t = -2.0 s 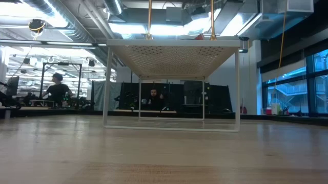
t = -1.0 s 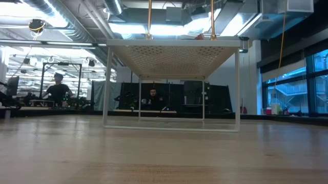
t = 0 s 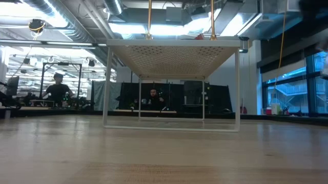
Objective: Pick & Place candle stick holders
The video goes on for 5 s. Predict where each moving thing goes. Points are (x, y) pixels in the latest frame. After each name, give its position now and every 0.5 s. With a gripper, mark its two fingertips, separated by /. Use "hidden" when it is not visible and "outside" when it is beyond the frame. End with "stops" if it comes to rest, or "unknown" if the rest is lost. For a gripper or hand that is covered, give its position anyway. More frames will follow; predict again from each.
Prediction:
shiny silver cylindrical holder: (326, 64) (297, 45) (269, 25) (251, 23) (235, 26) (229, 31) (227, 33) (223, 34) (219, 36) (215, 37) (211, 37)
robot's right gripper: outside (280, 45)/(291, 52) (250, 26)/(261, 36) (238, 43)/(253, 51) (218, 33)/(233, 44) (212, 42)/(226, 53) (208, 44)/(222, 55) (203, 44)/(218, 55) (201, 52)/(216, 61) (199, 51)/(212, 61) (198, 50)/(213, 61)

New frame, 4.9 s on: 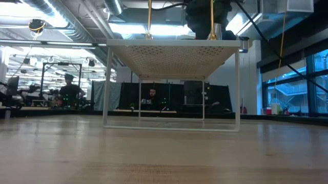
shiny silver cylindrical holder: (212, 37) (209, 36) (206, 37) (206, 37) (207, 37) (207, 37) (207, 37) (207, 37) (205, 37) (199, 37) (198, 37)
robot's right gripper: (198, 50)/(213, 61) (196, 39)/(211, 52) (194, 30)/(209, 44) (196, 31)/(210, 44) (203, 6)/(216, 21) (225, 11)/(232, 21) (259, 28)/(259, 28) (244, 39)/(243, 39) (225, 48)/(225, 48) (213, 53)/(213, 53) (215, 51)/(215, 52)

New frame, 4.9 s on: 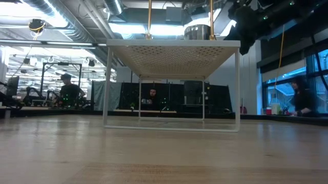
robot's right gripper: (213, 53)/(213, 53) (233, 35)/(233, 35) outside outside outside outside outside outside outside outside outside

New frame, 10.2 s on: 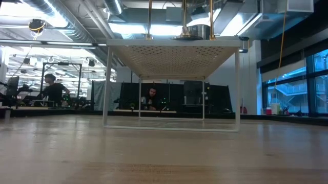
robot's left gripper: outside outside outside outside (184, 3)/(185, 3) (184, 5)/(184, 5) (181, 6)/(182, 6) (183, 9)/(186, 8) (180, 10)/(190, 7) (172, 3)/outside outside

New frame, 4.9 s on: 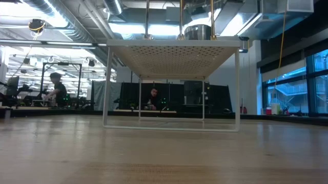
robot's left gripper: outside outside outside outside outside outside outside outside (149, 6)/outside outside outside
robot's right gripper: outside outside outside outside outside outside (268, 11)/(260, 16) (257, 42)/(252, 45) (256, 50)/(251, 52) (256, 50)/(251, 53) (254, 52)/(250, 54)

